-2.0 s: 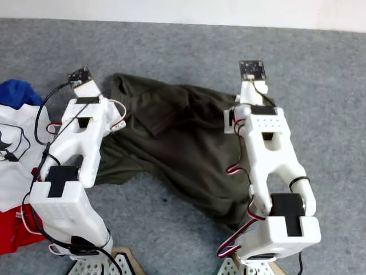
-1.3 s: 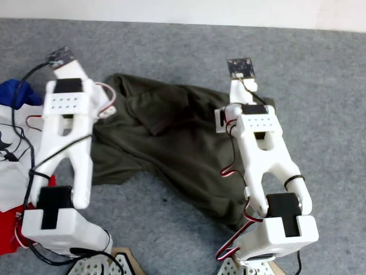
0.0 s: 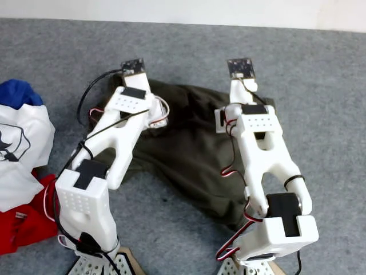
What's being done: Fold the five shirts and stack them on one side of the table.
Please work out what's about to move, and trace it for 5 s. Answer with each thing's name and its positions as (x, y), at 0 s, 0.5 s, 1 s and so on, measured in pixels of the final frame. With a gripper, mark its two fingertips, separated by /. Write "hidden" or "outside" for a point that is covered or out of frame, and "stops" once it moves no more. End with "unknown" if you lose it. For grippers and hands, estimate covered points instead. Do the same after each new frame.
left gripper: (153, 125)/(138, 128) (153, 124)/(138, 127) (153, 125)/(138, 128) (153, 133)/(140, 135) (152, 132)/(146, 133) (153, 129)/(150, 129) (153, 122)/(150, 122) (151, 122)/(147, 122) (147, 124)/(143, 125) (132, 130)/(128, 131) (100, 150)/(97, 150)

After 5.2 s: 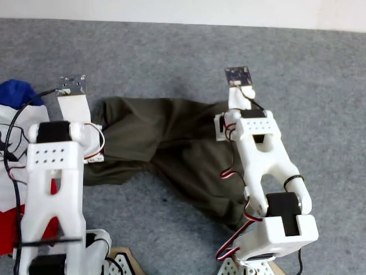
dark olive green T-shirt: (177, 149) (177, 149) (177, 150) (178, 149) (178, 149) (178, 149) (179, 150) (179, 147) (173, 123) (165, 89) (162, 82)
left gripper: (88, 158)/(84, 158) (88, 162)/(84, 163) (88, 167)/(84, 167) (88, 165)/(84, 166) (88, 164)/(85, 164) (89, 160)/(86, 161) (92, 149)/(88, 151) (91, 124)/(88, 126) (61, 66)/(58, 69) (19, 22)/(16, 23) outside
right gripper: (235, 125)/(241, 124) (238, 116)/(242, 116) (240, 108)/(244, 108) (246, 105)/(250, 105) (251, 102)/(255, 102) (257, 101)/(261, 101) (262, 104)/(266, 104) (270, 93)/(274, 93) (285, 50)/(290, 50) (312, 11)/(319, 12) (323, 8)/(330, 9)

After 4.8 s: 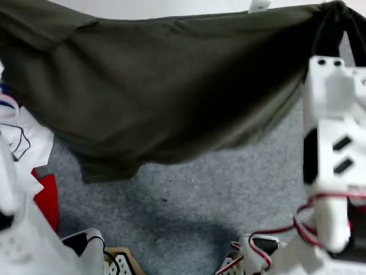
dark olive green T-shirt: (163, 80) (160, 85) (158, 89) (156, 95) (153, 117) (151, 125) (150, 128) (150, 131) stops
left gripper: outside outside outside (39, 5)/(35, 7) (77, 65)/(74, 68) (78, 115)/(74, 117) (79, 144)/(75, 146) (79, 171)/(75, 172) (79, 187)/(75, 189) (83, 189)/(69, 196) (85, 190)/(68, 199)
right gripper: (333, 6)/(341, 7) (307, 11)/(313, 11) (280, 16)/(285, 16) (256, 22)/(260, 22) (253, 54)/(257, 54) (251, 85)/(255, 84) (250, 103)/(254, 102) (250, 117)/(254, 116) (250, 125)/(254, 124) (245, 130)/(251, 129) (240, 131)/(250, 130)

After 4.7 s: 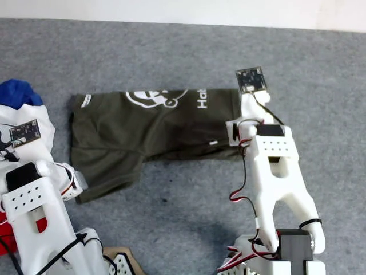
dark olive green T-shirt: (150, 132) (150, 132) (150, 132) (150, 132) (152, 130) (155, 127) (158, 126) stops
left gripper: (85, 187)/(64, 198) (85, 193)/(70, 200) (86, 199)/(77, 202) (87, 195)/(82, 197) (100, 170)/(96, 172) (103, 137)/(100, 139) (101, 118)/(97, 121) (106, 117)/(98, 120) (102, 114)/(89, 120) (78, 116)/(66, 127) (56, 128)/(45, 141)
right gripper: (241, 131)/(249, 130) (239, 131)/(250, 129) (236, 132)/(252, 129) (236, 132)/(252, 129) (235, 138)/(251, 135) (231, 142)/(247, 139) (229, 144)/(245, 141) (227, 149)/(243, 145) (216, 154)/(231, 149) (184, 168)/(197, 160) (145, 185)/(156, 173)

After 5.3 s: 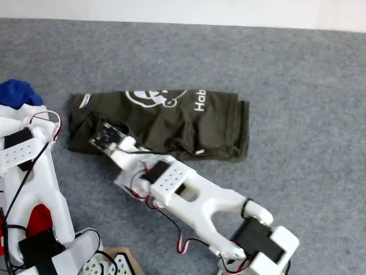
left gripper: (55, 133)/(46, 146) (58, 137)/(48, 149) (59, 138)/(49, 150) (59, 139)/(49, 151) stops
right gripper: (132, 188)/(142, 175) (126, 161)/(137, 148) (125, 159)/(135, 147) (125, 159)/(136, 147) (137, 142)/(149, 131) (137, 145)/(149, 133) (127, 177)/(137, 165) (128, 161)/(139, 149) (130, 159)/(140, 148) (131, 158)/(141, 147) (134, 155)/(144, 144)

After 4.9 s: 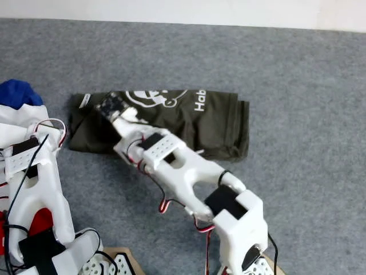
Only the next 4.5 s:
left gripper: (61, 140)/(51, 152) (61, 141)/(51, 153) (61, 141)/(51, 153) (62, 141)/(52, 153) (64, 140)/(55, 153) (68, 140)/(60, 153) stops
right gripper: (133, 156)/(142, 146) (142, 145)/(152, 135) (148, 134)/(160, 124) (190, 129)/(205, 123) (220, 132)/(236, 129) (227, 133)/(242, 132) (237, 131)/(250, 131) (245, 128)/(259, 129) (243, 126)/(260, 127) (237, 129)/(254, 130)

